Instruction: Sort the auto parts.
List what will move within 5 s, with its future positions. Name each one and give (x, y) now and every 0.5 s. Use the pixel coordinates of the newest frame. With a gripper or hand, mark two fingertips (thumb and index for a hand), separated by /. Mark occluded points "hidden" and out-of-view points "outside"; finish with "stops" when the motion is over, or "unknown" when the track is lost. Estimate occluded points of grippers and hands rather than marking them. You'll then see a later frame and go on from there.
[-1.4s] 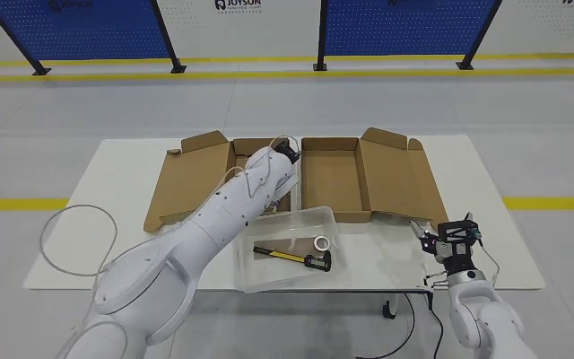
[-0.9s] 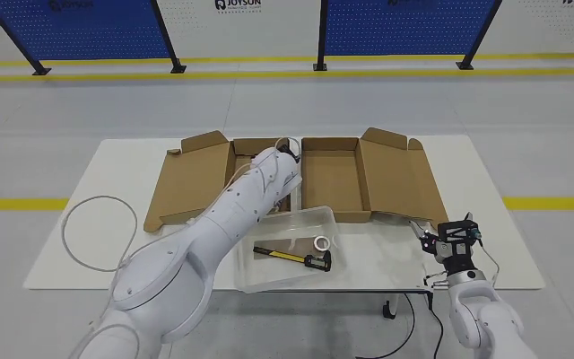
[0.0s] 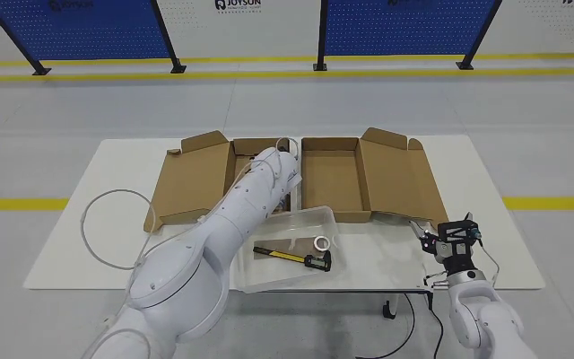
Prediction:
robot's left gripper: (244, 175)/(268, 203) (247, 159)/(279, 191) (262, 150)/(302, 175) (205, 178)/(260, 197) (123, 219)/(189, 212) (111, 228)/(177, 218) stops
robot's right gripper: (416, 220)/(476, 215) (416, 220)/(476, 215) (416, 220)/(476, 215) (416, 220)/(476, 215) (416, 220)/(476, 215) (413, 218)/(473, 212) (356, 224)/(404, 187) (330, 235)/(366, 193) (330, 235)/(366, 193) (319, 238)/(349, 192) (285, 255)/(312, 216)

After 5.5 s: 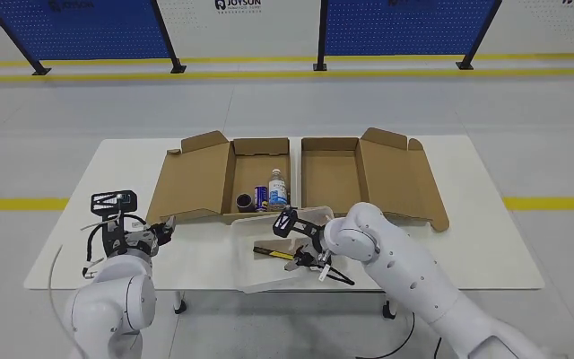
black and yellow caliper: (297, 258) (297, 258) (296, 259) (296, 259) (296, 259) (294, 256) (291, 251) (287, 253) stops
robot's right gripper: (287, 265)/(313, 227) (287, 274)/(313, 236) (296, 268)/(311, 249) (304, 274)/(325, 245) (309, 269)/(322, 250) (310, 266)/(318, 255) (303, 258)/(310, 250) (308, 250)/(308, 249) (304, 259)/(314, 247) (296, 266)/(306, 250) (293, 270)/(304, 253)

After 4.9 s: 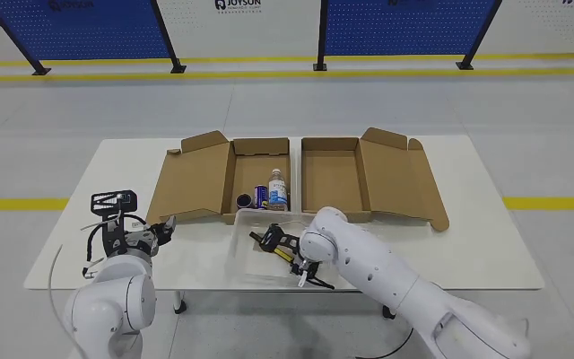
black and yellow caliper: (285, 257) (283, 257) (282, 254) (280, 245) (284, 222) (304, 196) (334, 169) (354, 168) (355, 179) (355, 187) (355, 187)
white handheld controller: hidden hidden hidden hidden hidden hidden (562, 223) (546, 225) (543, 226) (544, 227) hidden
human hand: outside outside outside outside outside outside (555, 227)/(571, 211) (534, 224)/(553, 209) (529, 225)/(550, 210) (529, 226)/(551, 210) outside
robot's right gripper: (292, 271)/(304, 253) (296, 267)/(303, 257) (293, 263)/(300, 253) (292, 257)/(300, 247) (298, 238)/(308, 229) (306, 223)/(317, 215) (338, 182)/(349, 179) (357, 181)/(368, 181) (353, 182)/(366, 181) (333, 181)/(374, 171) (309, 214)/(349, 183)

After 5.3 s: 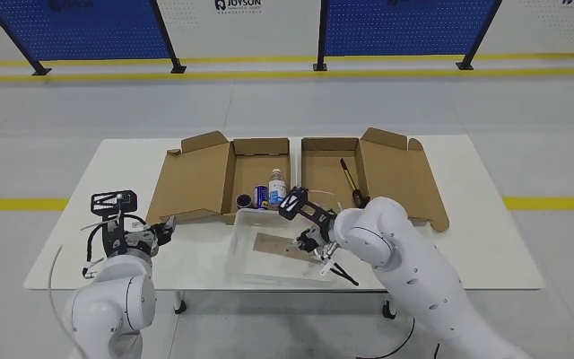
robot's right gripper: (289, 246)/(323, 209) (286, 260)/(318, 229) (287, 264)/(320, 237) (290, 265)/(324, 241) (285, 268)/(317, 242) (288, 266)/(321, 243) (286, 269)/(319, 245) (283, 268)/(315, 244) (289, 268)/(322, 245) (286, 269)/(318, 246) (273, 271)/(302, 247)

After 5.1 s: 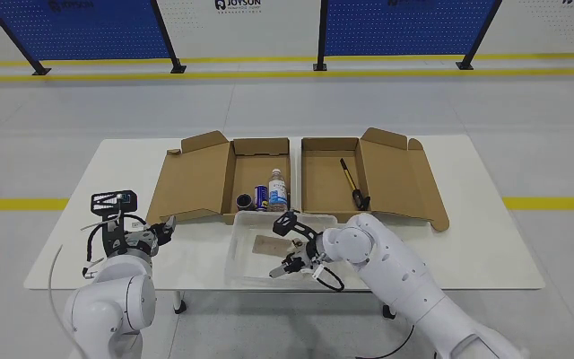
white tape roll: hidden hidden hidden (309, 254) (313, 255) (315, 255) (311, 252) (304, 245) (297, 237) (317, 211) (345, 180)
white handheld controller: hidden hidden hidden hidden hidden (572, 294) hidden hidden hidden hidden (548, 225)
robot's right gripper: (272, 272)/(299, 247) (286, 260)/(317, 231) (299, 259)/(326, 234) (311, 251)/(322, 241) (313, 252)/(327, 240) (314, 253)/(325, 244) (317, 248)/(318, 247) (307, 234)/(307, 233) (293, 226)/(294, 226) (310, 208)/(311, 208) (354, 177)/(355, 176)

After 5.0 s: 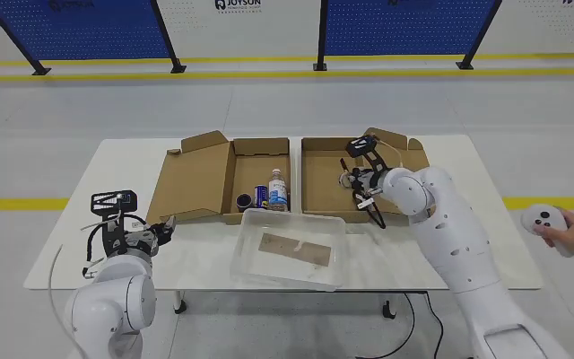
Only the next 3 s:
white handheld controller: (548, 225) (522, 232) (551, 225) hidden hidden hidden hidden
human hand: (535, 227)/(554, 207) (509, 236)/(521, 215) (539, 226)/(558, 206) outside outside outside outside
robot's right gripper: (354, 177)/(355, 176) (352, 183)/(356, 182) (329, 178)/(365, 166) (345, 161)/(387, 149) (363, 170)/(407, 160) stops

